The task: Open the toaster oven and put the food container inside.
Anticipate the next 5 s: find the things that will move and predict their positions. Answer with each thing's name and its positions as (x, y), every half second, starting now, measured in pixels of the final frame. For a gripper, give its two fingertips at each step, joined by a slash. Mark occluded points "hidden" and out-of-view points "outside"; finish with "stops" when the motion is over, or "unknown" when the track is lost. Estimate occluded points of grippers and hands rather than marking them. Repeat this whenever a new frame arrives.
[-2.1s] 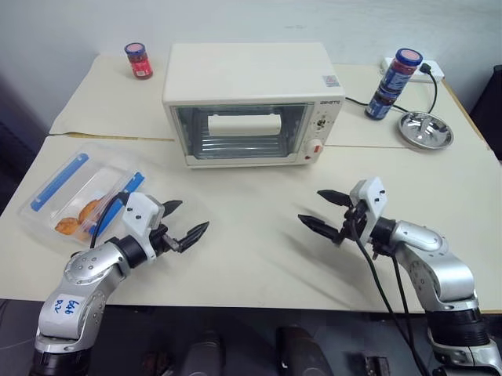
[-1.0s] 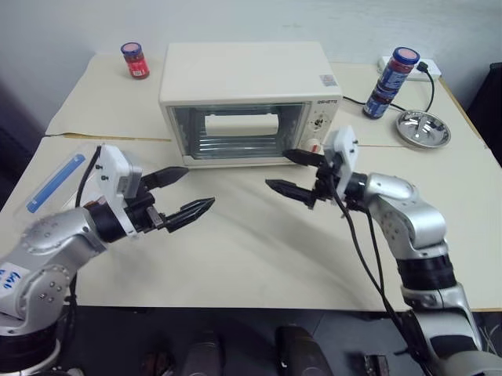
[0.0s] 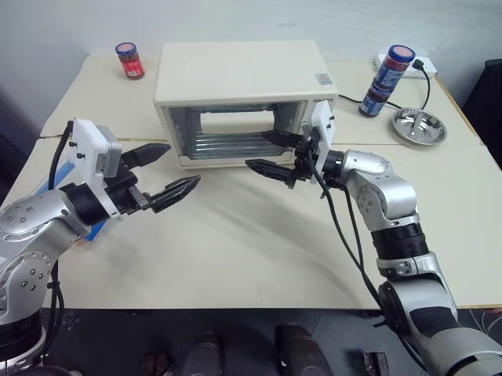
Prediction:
glass toaster oven door with white handle: (240, 132) (235, 133) (236, 145) (237, 160) (243, 172) (243, 193) stops
clear food container with blue clips, holding chicken: (82, 193) (82, 193) (82, 193) (82, 193) (82, 193) (82, 193) (82, 193) (82, 193) (82, 193) (82, 193) (100, 191)
left gripper: (171, 146)/(200, 177) (168, 141)/(198, 171) (172, 135)/(190, 153) (184, 134)/(186, 138) (203, 162)/(205, 166) (201, 196)/(206, 199) (138, 163)/(159, 166) (46, 200)/(54, 203) (49, 214)/(57, 217) (45, 221)/(53, 225) (48, 211)/(52, 214)
right gripper: (262, 135)/(246, 161) (265, 134)/(247, 160) (265, 151)/(246, 178) (268, 170)/(250, 197) (292, 179)/(277, 206) (318, 180)/(305, 211) (298, 168)/(289, 202) (274, 166)/(271, 201) (270, 170)/(266, 204) (281, 171)/(274, 203) (293, 171)/(284, 203)

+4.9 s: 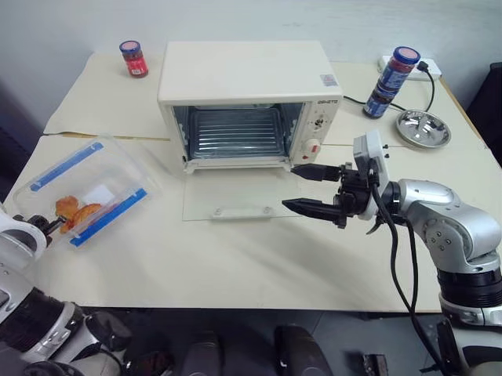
glass toaster oven door with white handle: (243, 193) (243, 193) (243, 193) (243, 193) (243, 193) (243, 193) (243, 193) (243, 193) (243, 193) (243, 193) (243, 180)
clear food container with blue clips, holding chicken: (88, 192) (147, 186) (189, 178) (218, 176) (242, 174) (235, 174) (235, 174) (237, 156) (233, 128) (230, 126) (238, 128)
left gripper: (35, 219)/(39, 222) (101, 179)/(101, 183) (143, 164)/(144, 168) (172, 158)/(173, 162) (195, 148)/(197, 153) (172, 116)/(175, 119) (178, 194)/(179, 196) (192, 185)/(193, 187) (194, 150)/(195, 153) (174, 159)/(178, 170) (152, 166)/(159, 195)
right gripper: (290, 169)/(282, 202) (304, 179)/(294, 208) (313, 179)/(299, 207) (320, 179)/(304, 206) (325, 176)/(307, 203) (317, 182)/(306, 204) (283, 207)/(280, 215) (257, 191)/(256, 193) (260, 154)/(259, 156) (287, 184)/(285, 186) (308, 206)/(307, 208)

